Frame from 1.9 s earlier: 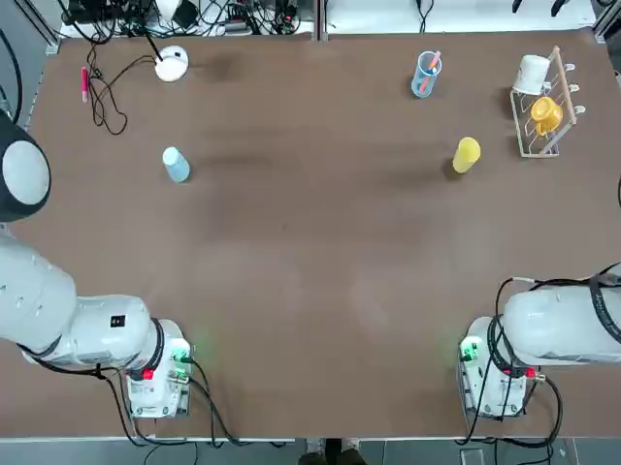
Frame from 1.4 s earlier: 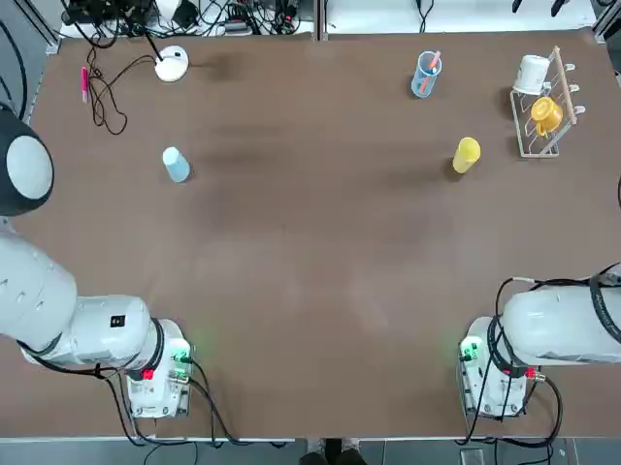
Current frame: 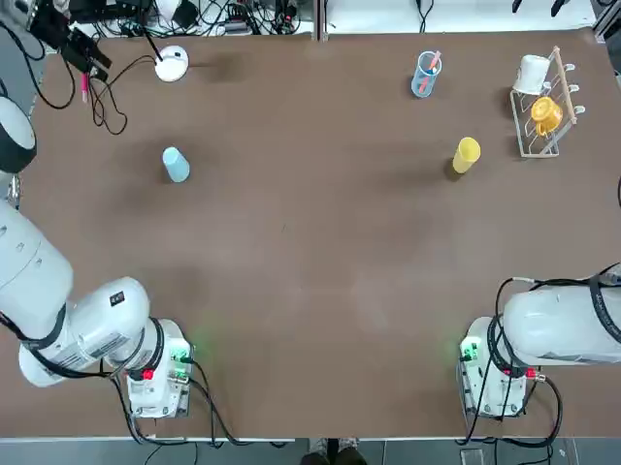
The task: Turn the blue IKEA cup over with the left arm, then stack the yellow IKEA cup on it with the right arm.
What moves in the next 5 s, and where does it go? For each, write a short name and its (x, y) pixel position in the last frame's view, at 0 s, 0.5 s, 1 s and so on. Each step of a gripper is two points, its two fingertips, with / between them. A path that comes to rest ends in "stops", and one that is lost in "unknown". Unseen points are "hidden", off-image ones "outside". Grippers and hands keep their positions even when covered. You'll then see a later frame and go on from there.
light blue plastic cup: (176, 165) (176, 165) (176, 165) (176, 165) (176, 165) (176, 165) (176, 165) (177, 164) (178, 161) (179, 153) (185, 130)
left gripper: (111, 62)/(105, 79) (127, 102)/(117, 123) (146, 119)/(136, 141) (157, 135)/(147, 159) (165, 146)/(157, 172) (173, 150)/(165, 176) (179, 149)/(172, 176) (184, 150)/(178, 175) (186, 151)/(180, 171) (187, 143)/(180, 164) (193, 122)/(188, 143)

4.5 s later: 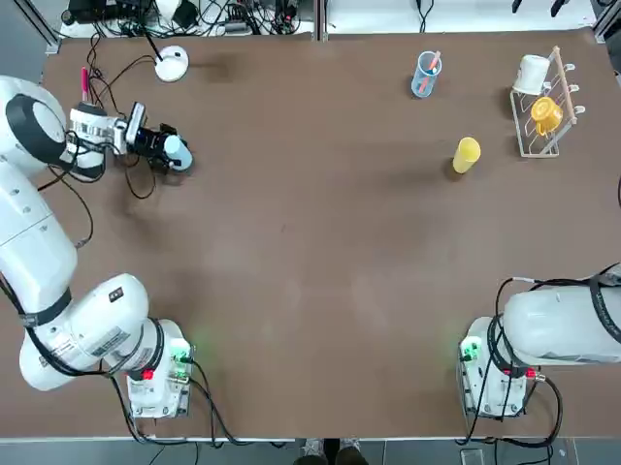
light blue plastic cup: (179, 153) (185, 130) (195, 108) (219, 85) (242, 72) (255, 74) hidden hidden hidden (318, 163) (317, 167)
left gripper: (187, 143)/(180, 164) (193, 122)/(188, 143) (202, 101)/(198, 122) (225, 81)/(221, 103) (248, 72)/(242, 93) (276, 83)/(266, 102) (305, 108)/(292, 126) (322, 135)/(306, 154) (325, 144)/(309, 164) (328, 154)/(313, 173) (328, 160)/(312, 180)

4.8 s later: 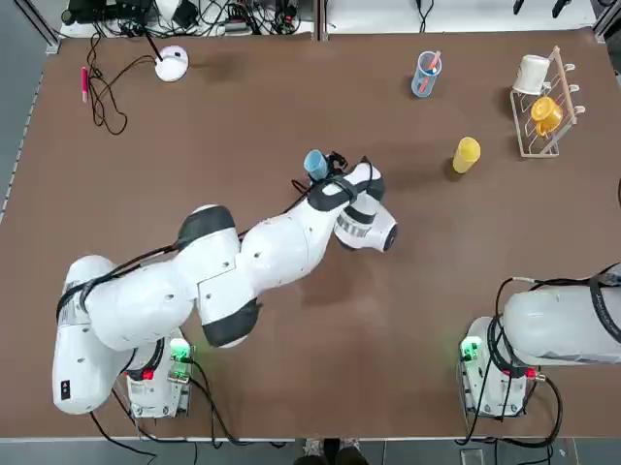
left gripper: (328, 159)/(312, 179) (328, 161)/(311, 182) (329, 161)/(311, 184) (330, 152)/(313, 178) (330, 144)/(314, 173) (329, 125)/(313, 155) (326, 92)/(308, 117) outside outside outside outside
right gripper: (515, 14)/(555, 17) (515, 15)/(555, 18) (515, 15)/(555, 18) (515, 15)/(555, 19) (515, 16)/(555, 19) (516, 17)/(556, 20) (519, 17)/(558, 21) (515, 25)/(552, 29) (510, 35)/(546, 38) (502, 49)/(536, 52) (493, 74)/(525, 74)

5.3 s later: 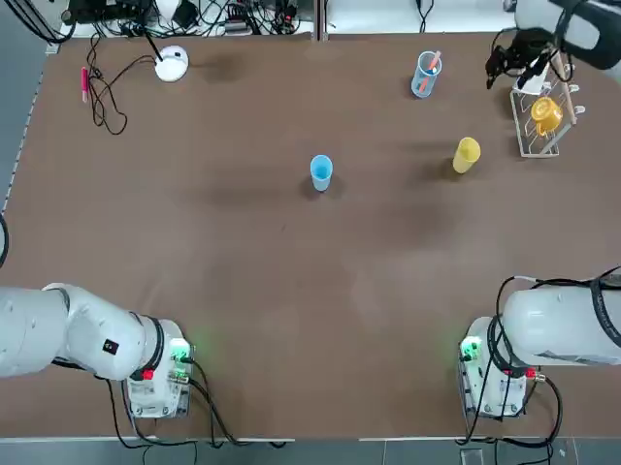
yellow plastic cup: (467, 155) (467, 155) (467, 155) (467, 155) (467, 155) (467, 155) (467, 153) (469, 149) (468, 150) (472, 147) (462, 129)
right gripper: (488, 88)/(518, 87) (483, 113)/(512, 109) (485, 127)/(510, 123) (479, 138)/(500, 135) (475, 142)/(492, 139) (470, 145)/(483, 143) (470, 146)/(479, 145) (475, 143)/(481, 144) (474, 141)/(480, 142) (478, 138)/(484, 139) (470, 120)/(475, 122)

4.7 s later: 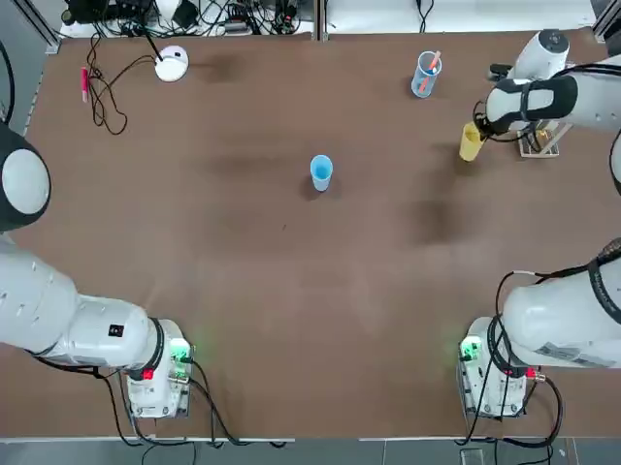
yellow plastic cup: (472, 141) (455, 120) (433, 90) (399, 90) (377, 91) (366, 102) (350, 118) (334, 135) (327, 145) (324, 151) (322, 154)
right gripper: (478, 132)/(484, 134) (464, 111)/(469, 114) (440, 78)/(445, 81) (406, 78)/(411, 81) (383, 80)/(388, 83) (370, 89)/(376, 92) (353, 106)/(359, 109) (335, 123)/(342, 126) (327, 134)/(334, 137) (324, 140)/(330, 143) (322, 143)/(328, 146)

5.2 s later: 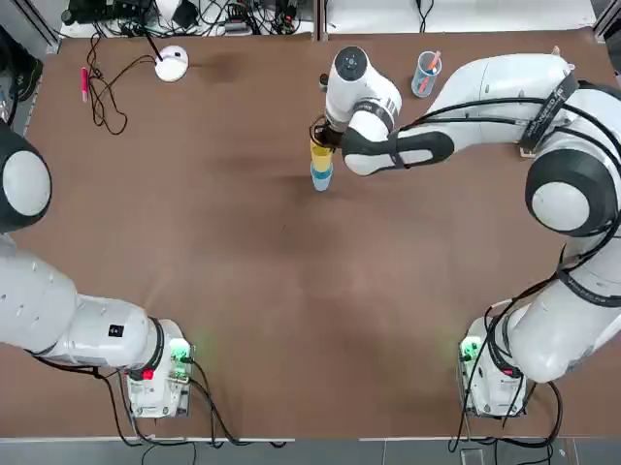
yellow plastic cup: (321, 155) (323, 157) (326, 159) (321, 166) stops
right gripper: (321, 143)/(328, 146) (323, 144)/(330, 147) (324, 147)/(332, 149) (318, 142)/(336, 146) (328, 122)/(347, 126) (360, 95)/(381, 98) (395, 83)/(419, 85) (443, 52)/(473, 53) (491, 21)/(526, 21) outside outside

